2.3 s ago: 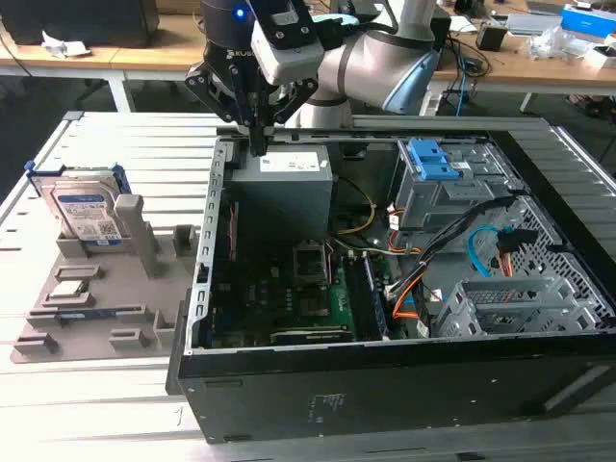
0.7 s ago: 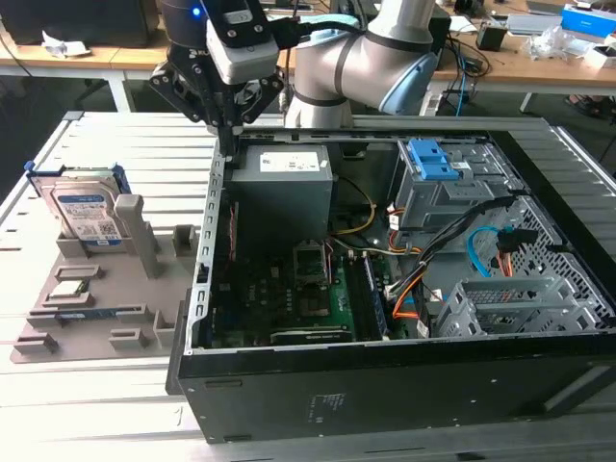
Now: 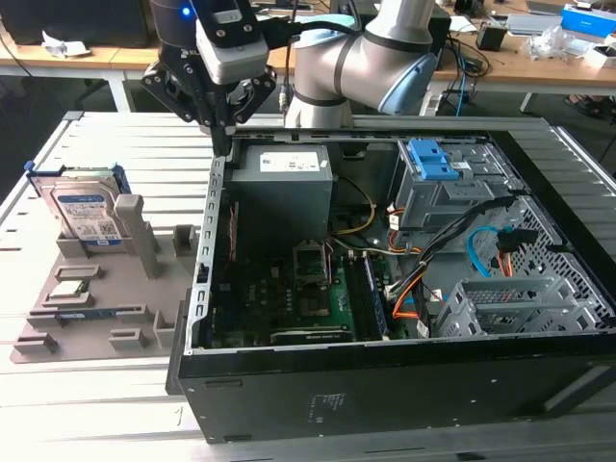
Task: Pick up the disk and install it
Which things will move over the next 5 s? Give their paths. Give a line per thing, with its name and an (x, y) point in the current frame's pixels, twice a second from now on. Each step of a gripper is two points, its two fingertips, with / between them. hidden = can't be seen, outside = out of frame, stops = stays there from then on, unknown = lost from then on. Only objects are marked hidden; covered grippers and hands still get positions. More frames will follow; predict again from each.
gripper: (211, 153)/(210, 153) (201, 153)/(200, 153) (194, 153)/(194, 153) (188, 153)/(188, 153) (182, 153)/(182, 153) (176, 153)/(176, 153) (170, 153)/(169, 153) (163, 153)/(162, 153) (154, 153)/(153, 153) (145, 153)/(145, 153) (140, 153)/(140, 153)

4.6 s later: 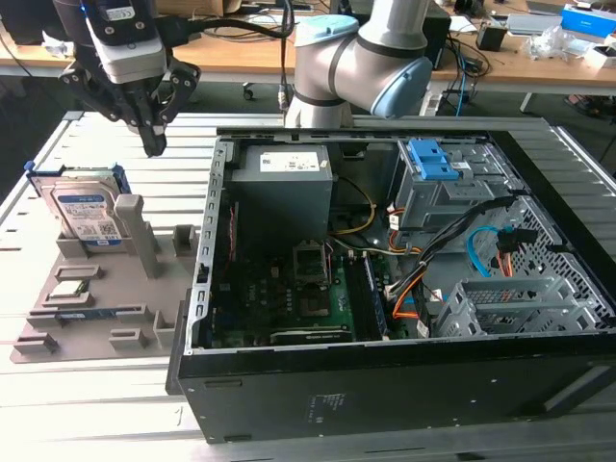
gripper: (145, 153)/(144, 153) (140, 153)/(139, 153) (135, 153)/(135, 153) (127, 153)/(126, 153) (120, 153)/(120, 153) (112, 153)/(112, 153) (108, 153)/(107, 153) (104, 153)/(103, 153) (98, 153)/(97, 153) (93, 153)/(92, 153) (84, 153)/(84, 153)

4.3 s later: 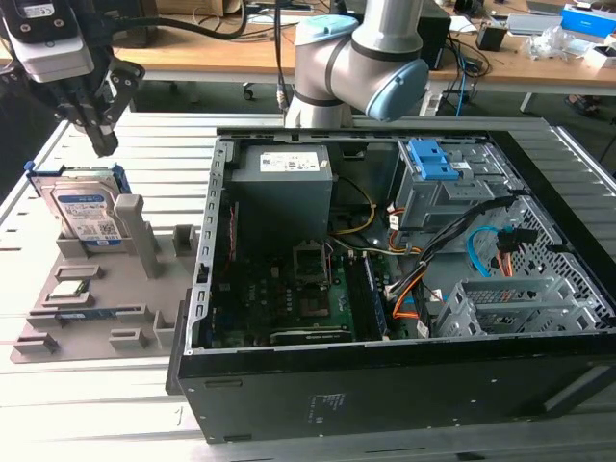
gripper: (95, 153)/(94, 153) (88, 153)/(88, 153) (79, 153)/(79, 153) (71, 153)/(71, 153) (64, 153)/(64, 153) (58, 153)/(58, 153) (51, 153)/(50, 153) (46, 153)/(45, 153) (40, 153)/(39, 153) (31, 153)/(30, 153) (23, 153)/(23, 153)

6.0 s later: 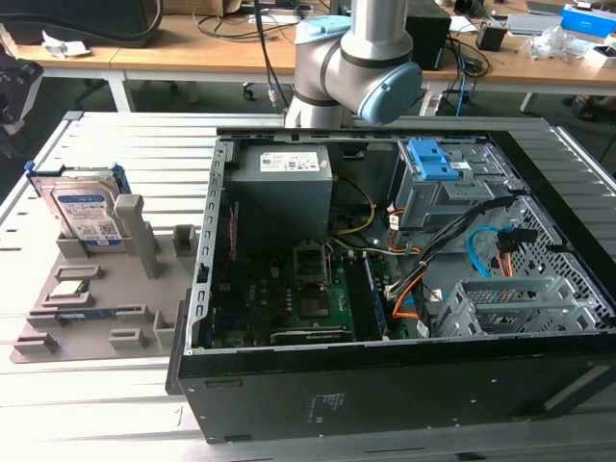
gripper: (6, 153)/(5, 153) outside outside outside outside stops

